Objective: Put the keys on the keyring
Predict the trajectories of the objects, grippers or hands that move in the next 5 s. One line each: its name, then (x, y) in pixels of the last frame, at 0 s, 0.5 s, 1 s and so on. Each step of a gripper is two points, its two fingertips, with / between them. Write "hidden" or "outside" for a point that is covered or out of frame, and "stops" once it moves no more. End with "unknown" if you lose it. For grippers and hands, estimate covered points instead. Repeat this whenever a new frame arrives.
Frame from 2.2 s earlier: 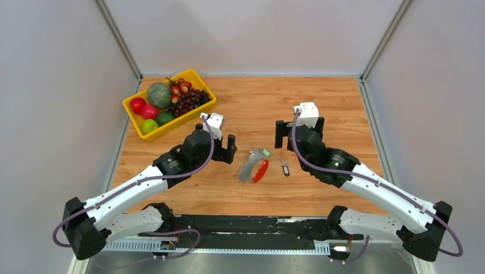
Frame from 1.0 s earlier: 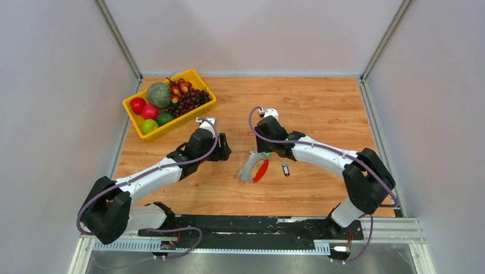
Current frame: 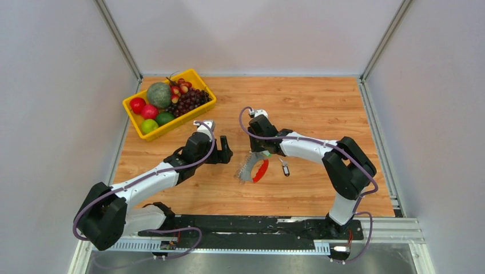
metal keyring holder with red handle: (253, 165) (253, 165) (253, 165) (253, 165) (253, 165) (254, 162) (255, 159) (250, 166) (244, 167) (240, 168) (241, 177)
robot's left gripper: (214, 152)/(231, 153) (215, 152)/(232, 153) (215, 152)/(232, 153) (215, 152)/(232, 153) (215, 152)/(232, 153) (216, 153)/(233, 154) (224, 142)/(239, 146) (235, 143)/(241, 156) (237, 152)/(238, 161) (237, 157)/(236, 167) (238, 156)/(237, 166)
robot's right gripper: (252, 146)/(256, 145) (252, 146)/(256, 145) (253, 146)/(256, 145) (254, 147)/(256, 147) (254, 148)/(255, 148) (257, 148)/(257, 148) (257, 139)/(257, 139) (251, 150)/(251, 150) (243, 157)/(243, 157) (242, 155)/(242, 155) (241, 161)/(241, 161)

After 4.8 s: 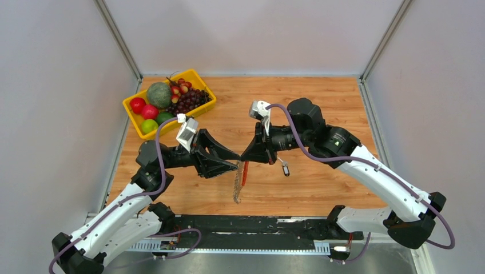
metal keyring holder with red handle: (241, 178) (242, 175) (241, 171) (241, 175) (241, 176) (236, 170) (233, 165) (231, 165) (232, 162) (233, 158) (232, 157)
robot's left gripper: (238, 157)/(237, 166) (238, 156)/(236, 167) (238, 156)/(237, 167) (238, 161)/(238, 161) (237, 162)/(237, 162) (230, 155)/(230, 155) (225, 148)/(225, 148) (223, 146)/(223, 146) stops
robot's right gripper: (241, 158)/(241, 158) (241, 163)/(241, 163) (239, 157)/(239, 157) (239, 160)/(239, 160) (241, 162)/(242, 154) (244, 161)/(245, 153) (237, 153)/(238, 150) (229, 152)/(230, 149) (227, 151)/(228, 148) stops

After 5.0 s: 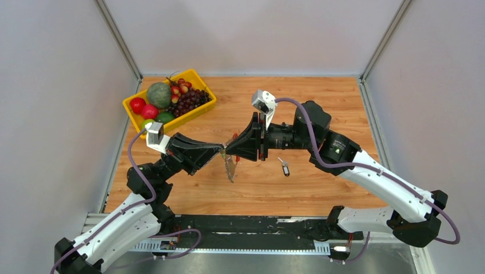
metal keyring holder with red handle: (232, 157) (231, 157) (233, 156) (230, 158) (230, 162) (231, 160) (233, 159) (236, 161) (229, 169) (229, 164) (227, 164)
robot's right gripper: (226, 150)/(226, 146) (225, 150)/(226, 145) (225, 148)/(226, 143) (224, 148)/(225, 143) (224, 149)/(225, 145) (223, 148)/(224, 146) (221, 146)/(222, 146) (223, 149)/(224, 149) (237, 163)/(239, 150) (234, 162)/(237, 153) (236, 150)/(242, 139)

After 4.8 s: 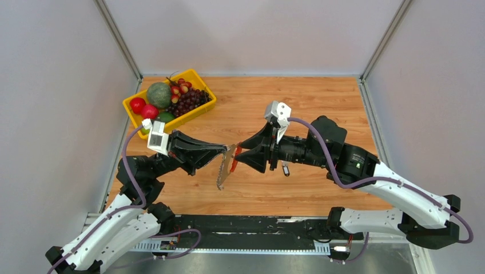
metal keyring holder with red handle: (229, 165) (224, 163) (222, 170) (223, 170) (226, 164) (221, 176) (221, 180) (217, 181) (221, 181) (232, 181) (231, 205)
robot's left gripper: (225, 146)/(225, 146) (220, 147)/(220, 147) (218, 159)/(218, 159) (220, 155)/(220, 155) (220, 157)/(220, 157) (215, 162)/(215, 162) (214, 163)/(214, 163) (214, 163)/(214, 163) (222, 156)/(222, 157) (231, 163)/(231, 165) (221, 180)/(220, 184)
robot's right gripper: (235, 156)/(239, 145) (237, 146)/(244, 135) (237, 149)/(243, 134) (238, 171)/(240, 156) (229, 175)/(229, 162) (223, 166)/(224, 155) (219, 167)/(220, 160) (218, 164)/(218, 164) (223, 163)/(223, 163) (230, 169)/(230, 169) (234, 160)/(234, 160)

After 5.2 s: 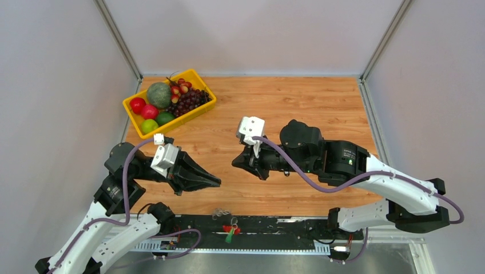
metal keyring holder with red handle: (227, 225) (264, 224) (265, 224) (265, 224) (265, 224) (265, 224) (266, 224) (267, 218) (255, 190) (243, 175) (237, 183)
robot's left gripper: (220, 181)/(220, 183) (224, 173)/(224, 174) (230, 166)/(232, 177) (219, 156)/(229, 168) (218, 156)/(230, 165) (217, 156)/(229, 167) (218, 158)/(228, 168) (218, 158)/(228, 169) (221, 159)/(230, 171) (225, 158)/(227, 174) (230, 168)/(229, 176)
robot's right gripper: (233, 163)/(233, 163) (240, 174)/(242, 168) (257, 192)/(267, 184) (267, 199)/(280, 196) (264, 197)/(275, 198) (266, 202)/(277, 204) (270, 199)/(274, 201) (270, 196)/(270, 196) (261, 176)/(261, 176) (243, 167)/(243, 167) (233, 170)/(233, 170)

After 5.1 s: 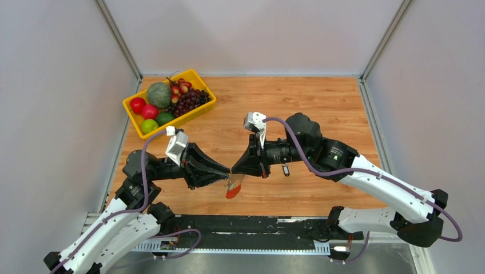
metal keyring holder with red handle: (235, 185) (230, 188) (230, 187) (233, 184) (234, 184) (230, 182) (229, 178) (228, 174) (226, 171) (229, 171) (233, 173)
robot's left gripper: (230, 170)/(229, 174) (227, 165)/(225, 181) (227, 160)/(226, 179) (228, 169)/(228, 172) (228, 171)/(228, 171) (226, 170)/(226, 170) (228, 159)/(228, 159) stops
robot's right gripper: (232, 170)/(232, 170) (232, 171)/(232, 171) (231, 170)/(231, 170) (229, 169)/(229, 169) (228, 169)/(228, 169) (237, 162)/(240, 151) (263, 159)/(273, 156) (280, 169)/(289, 170) (282, 158)/(289, 162) (282, 162)/(288, 166) (284, 163)/(284, 163)

